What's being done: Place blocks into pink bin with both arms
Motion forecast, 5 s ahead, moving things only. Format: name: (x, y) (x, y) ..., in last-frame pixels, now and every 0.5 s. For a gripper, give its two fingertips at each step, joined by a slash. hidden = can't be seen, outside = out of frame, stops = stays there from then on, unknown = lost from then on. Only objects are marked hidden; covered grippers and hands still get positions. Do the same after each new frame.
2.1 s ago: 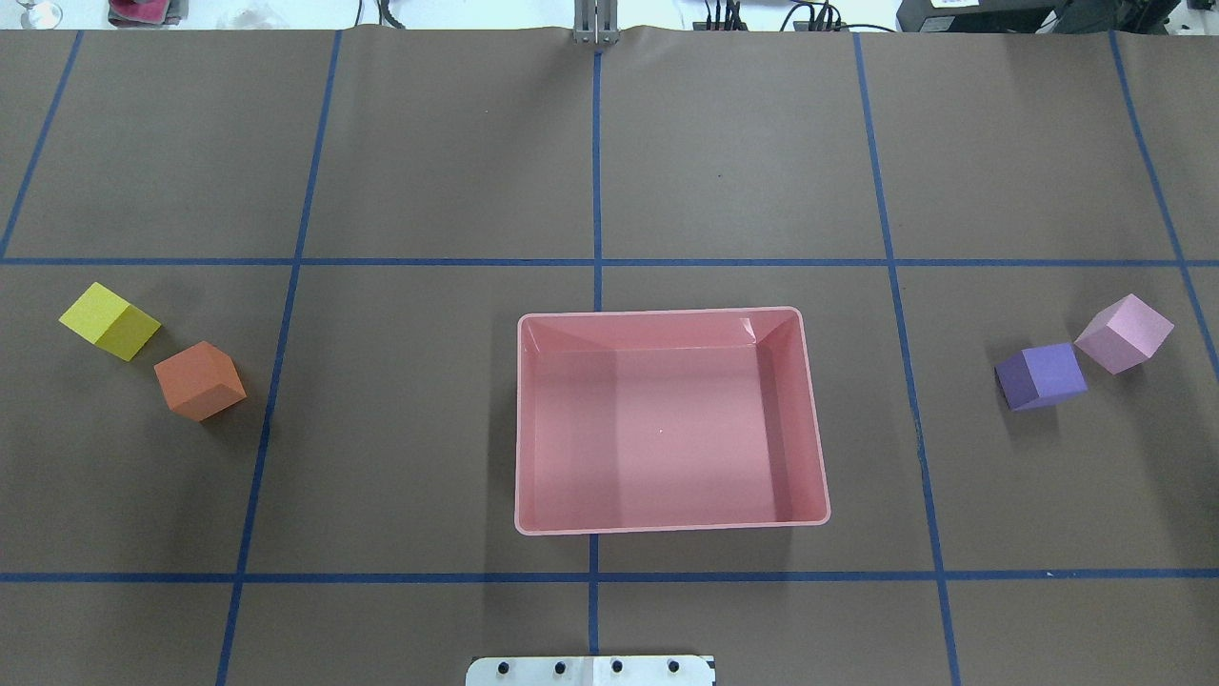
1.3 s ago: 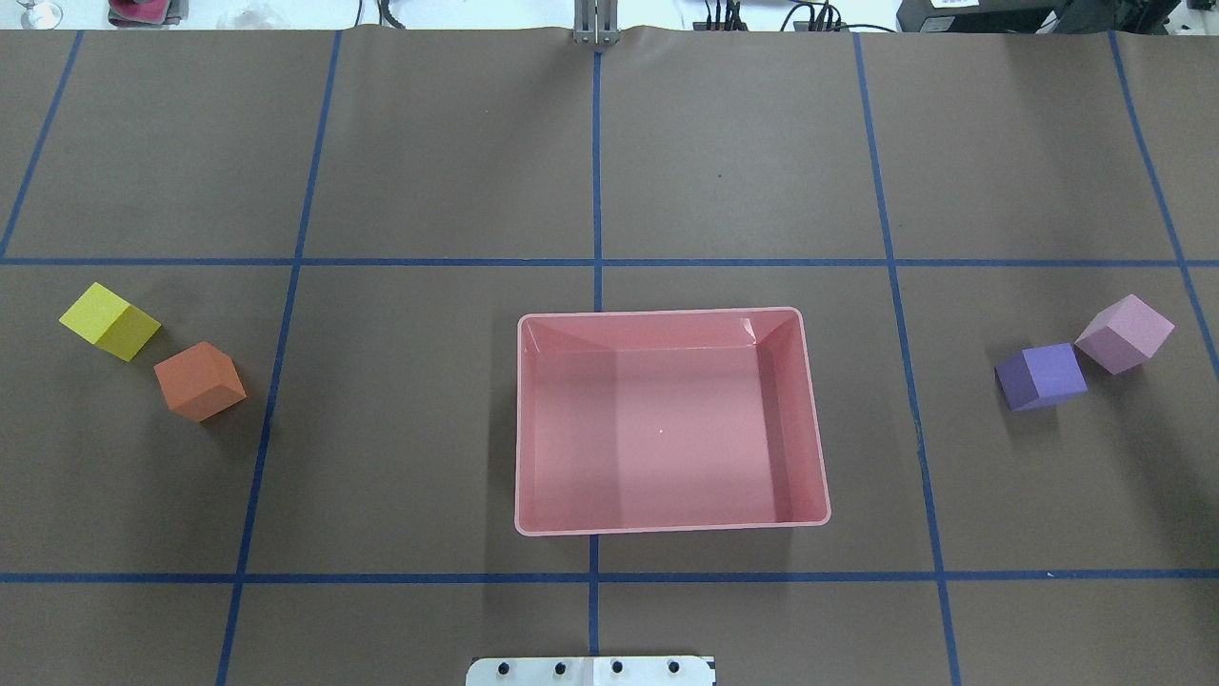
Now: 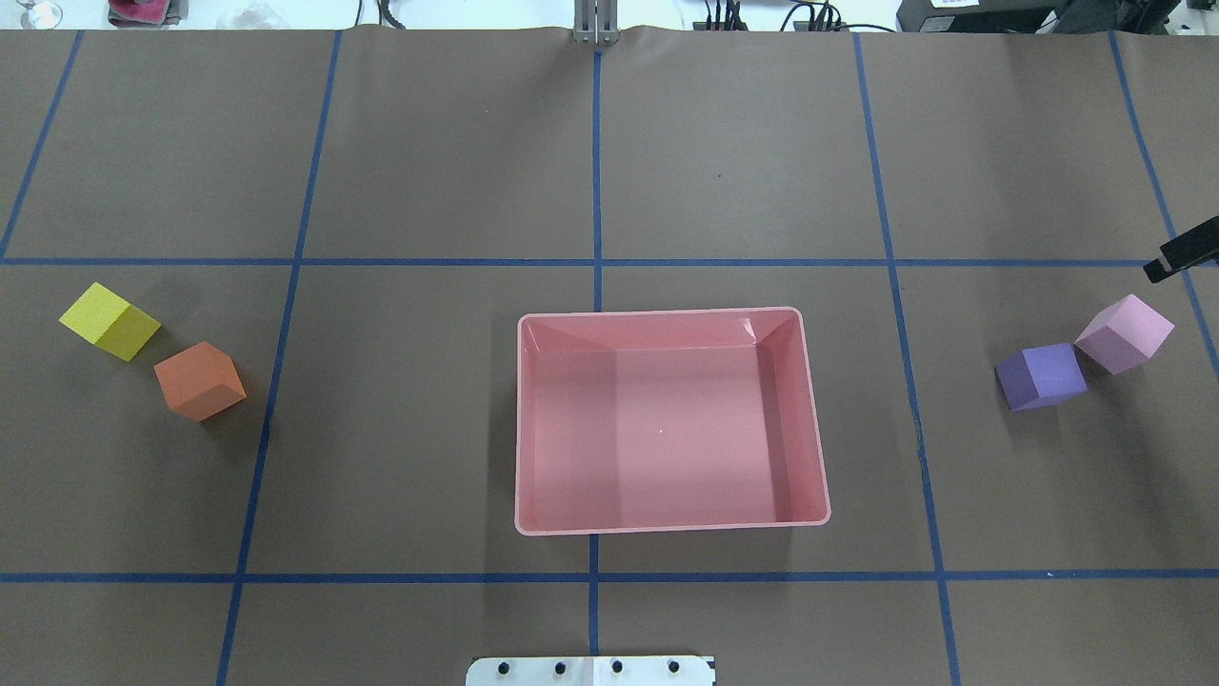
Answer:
pink block: (1124, 333) (1124, 333) (1124, 333) (1124, 333) (1123, 333) (1124, 324) (1147, 271) (1148, 217) (1112, 195) (1056, 196) (999, 198)
robot's left gripper: outside outside outside outside outside outside outside outside outside/(68, 257) (95, 344)/(176, 315) (135, 373)/(213, 348)
robot's right gripper: (1145, 278)/(1201, 256) (1104, 313)/(1148, 278) (1111, 329)/(1149, 288) (1118, 338)/(1154, 296) (1115, 342)/(1150, 304) (1113, 337)/(1135, 313) (1143, 276)/(1167, 256) (1138, 211)/(1175, 200) (1101, 176)/(1144, 174) (1044, 172)/(1091, 178) (982, 181)/(1032, 191)

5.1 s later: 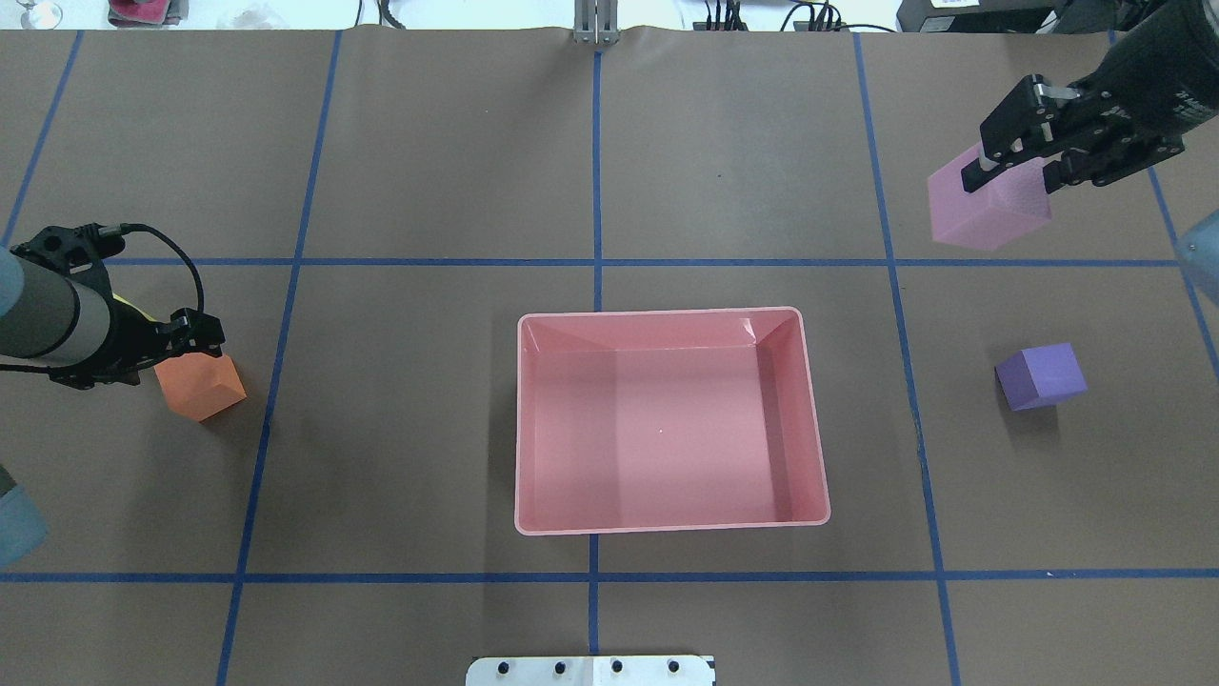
pink block: (988, 198) (953, 207) (874, 251) (811, 305) (771, 362) (749, 384) (655, 386) (582, 379) (579, 379) (579, 379) hidden
orange block: (200, 381) (200, 381) (200, 381) (200, 381) (204, 382) (211, 384) (206, 372) (206, 346) (308, 315) (452, 317) (529, 368)
robot's left gripper: (139, 374)/(215, 349) (147, 374)/(222, 350) (151, 381)/(226, 358) (155, 385)/(229, 363) (175, 383)/(226, 367) (183, 386)/(231, 369) (179, 374)/(227, 357) (184, 332)/(235, 309) (315, 283)/(370, 248) (529, 359)/(582, 321) (586, 418)/(639, 385)
robot's right gripper: (967, 184)/(1018, 195) (912, 203)/(964, 215) (841, 236)/(895, 248) (773, 304)/(828, 310) (744, 351)/(798, 353) (730, 372)/(783, 373) (679, 372)/(764, 381) (700, 340)/(787, 352) (838, 281)/(921, 281) (981, 269)/(1061, 255) (1052, 289)/(1130, 274)

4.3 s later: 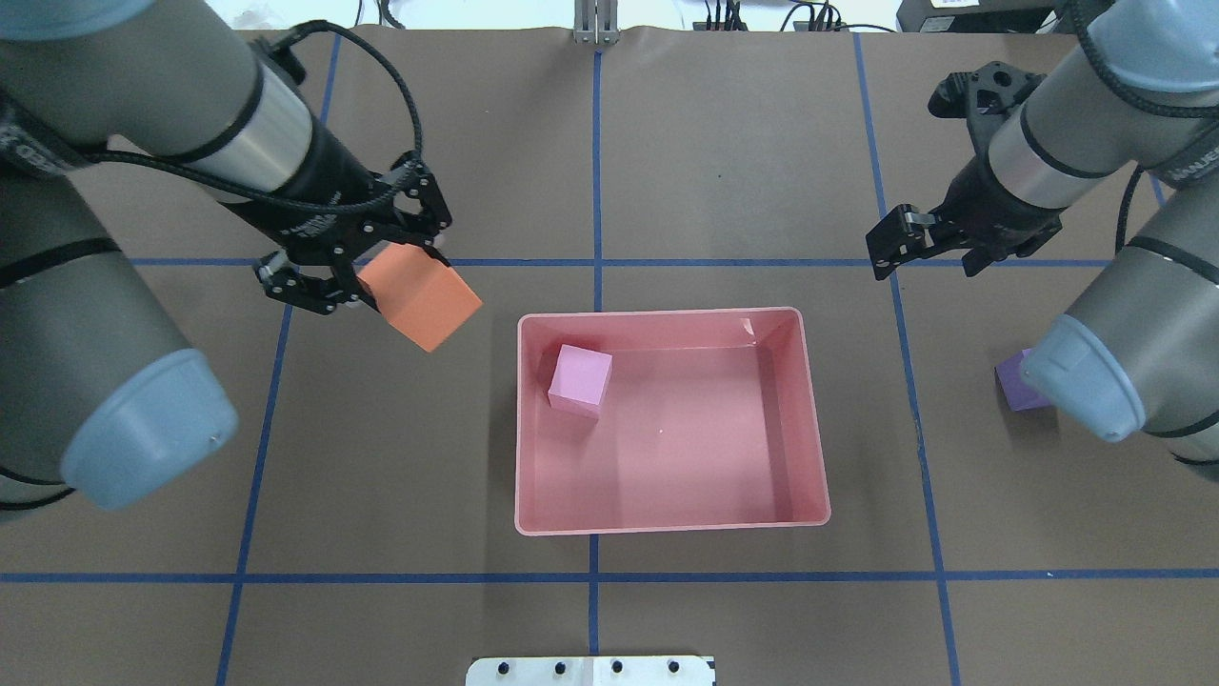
orange block: (419, 295) (496, 346) (573, 396) (625, 431) (632, 431) (637, 432) (652, 440) (669, 447) (693, 461) stops
purple block: (1040, 375) (1040, 375) (1040, 375) (1040, 375) (1040, 375) (1040, 375) (1040, 375) (1038, 374) (1028, 352) (1007, 268) (949, 216)
robot's left gripper: (448, 324)/(503, 285) (575, 399)/(629, 364) (589, 428)/(641, 396) (590, 429)/(641, 398) (598, 430)/(650, 399) (603, 432)/(653, 401) (628, 435)/(678, 406) (622, 440)/(696, 397) (618, 426)/(698, 383) (500, 386)/(589, 355) (271, 316)/(363, 320)
robot's right gripper: (918, 268)/(1000, 261) (1039, 280)/(1119, 264) (1047, 297)/(1120, 285) (1024, 326)/(1092, 315) (1017, 356)/(1084, 344) (1021, 368)/(1088, 355) (1020, 371)/(1087, 358) (1018, 374)/(1081, 361) (1018, 362)/(1061, 352) (1025, 283)/(1072, 277) (940, 201)/(989, 197)

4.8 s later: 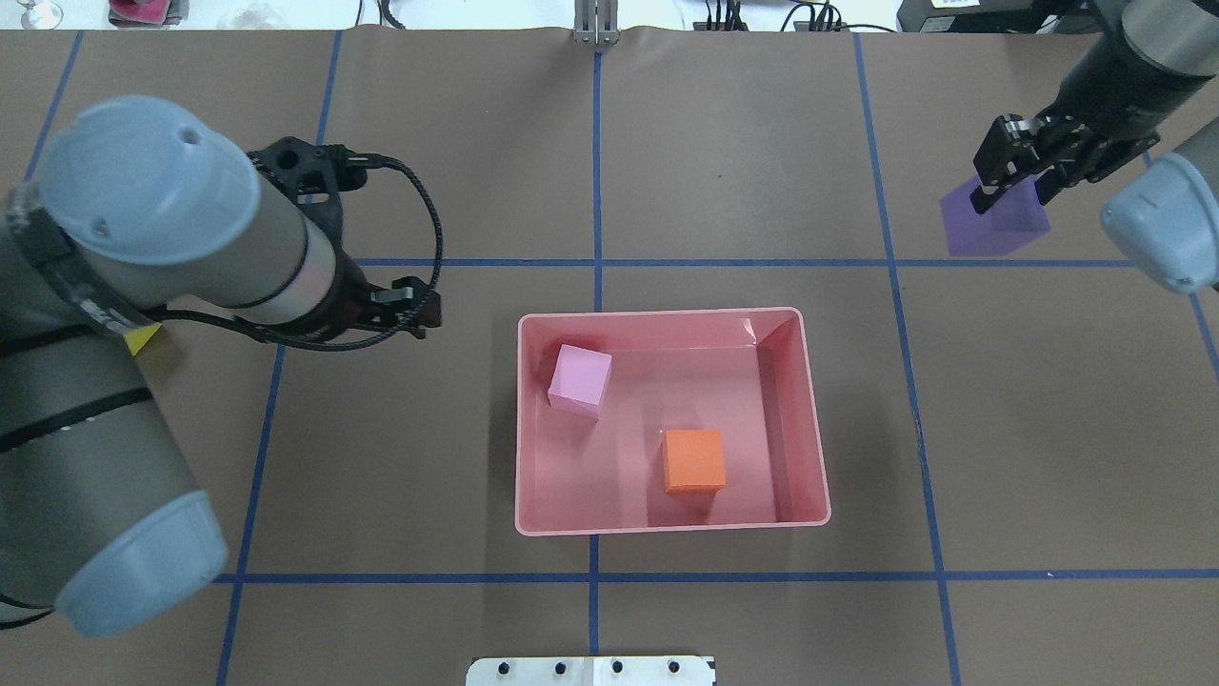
purple block: (994, 213) (868, 221) (752, 271) (702, 309) (682, 342) (663, 376) (646, 407) (643, 414) (636, 421) stops
robot's left gripper: (340, 341)/(433, 332) (188, 279)/(275, 300) (127, 259)/(197, 293) (99, 251)/(160, 286) (64, 251)/(123, 283) (57, 260)/(117, 290) (56, 265)/(116, 294) (55, 267)/(115, 295) (55, 269)/(117, 294) (56, 272)/(119, 294) (64, 279)/(126, 300)
robot's right gripper: (980, 212)/(1027, 210) (863, 201)/(911, 197) (727, 263)/(776, 259) (652, 329)/(701, 322) (630, 371)/(678, 362) (626, 394)/(672, 384) (623, 407)/(669, 397) (616, 412)/(671, 400) (604, 413)/(684, 396) stops

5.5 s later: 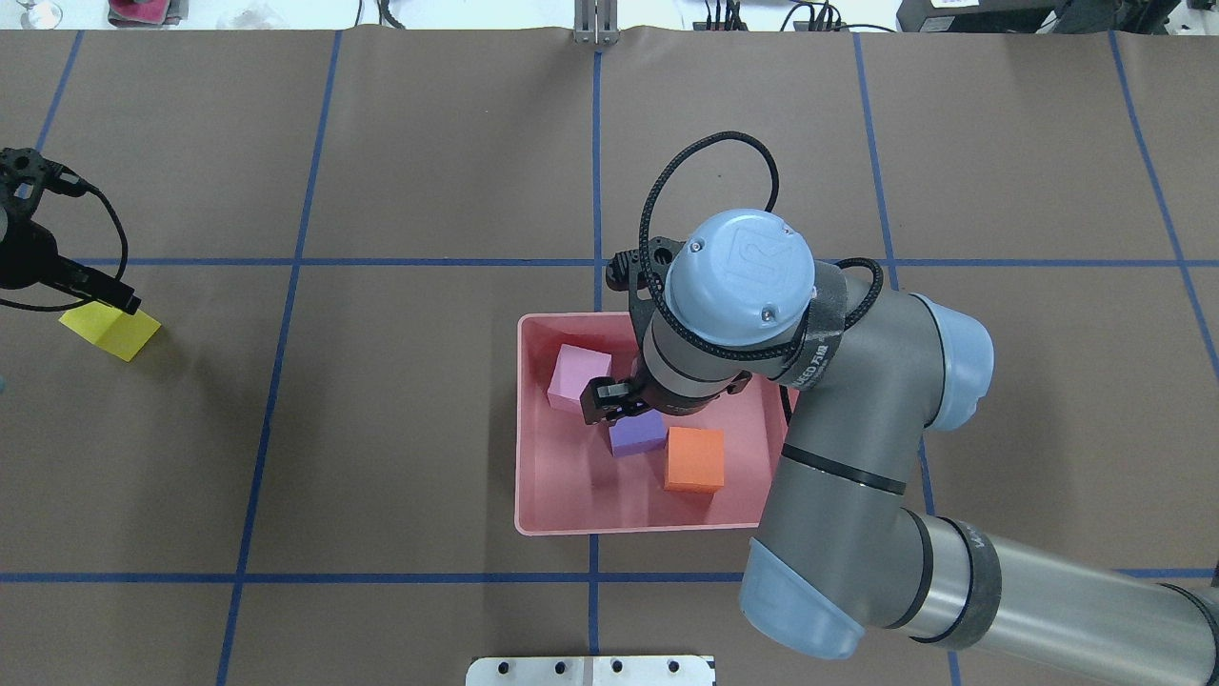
yellow block: (110, 320) (110, 320) (108, 315) (105, 309) (128, 284) (310, 314) (525, 388) (618, 433) (619, 458) (621, 483) (621, 486)
robot's left gripper: (73, 285)/(134, 306) (85, 297)/(145, 319) (86, 309)/(141, 330) (85, 324)/(123, 337) (114, 267)/(164, 273) (379, 305)/(436, 293) (578, 394)/(634, 379) (582, 426)/(636, 415) (552, 419)/(641, 408) (378, 339)/(479, 346) (20, 169)/(126, 203)
robot's right gripper: (613, 416)/(693, 399) (618, 417)/(698, 400) (617, 418)/(696, 401) (629, 385)/(711, 372) (753, 297)/(834, 285) (934, 260)/(1009, 235) (1090, 261)/(1161, 239) (1165, 273)/outside (1211, 266)/outside outside outside

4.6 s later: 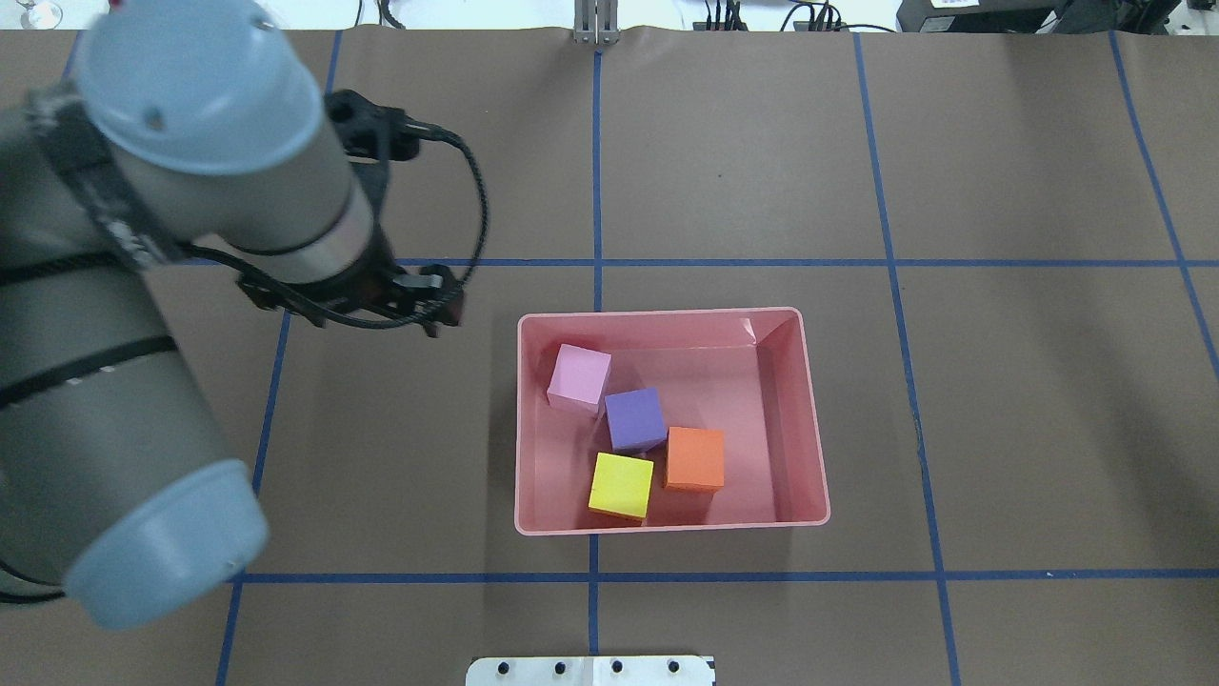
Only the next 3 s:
robot's left gripper: (342, 322)/(443, 332) outside/(91, 191) outside outside outside outside outside

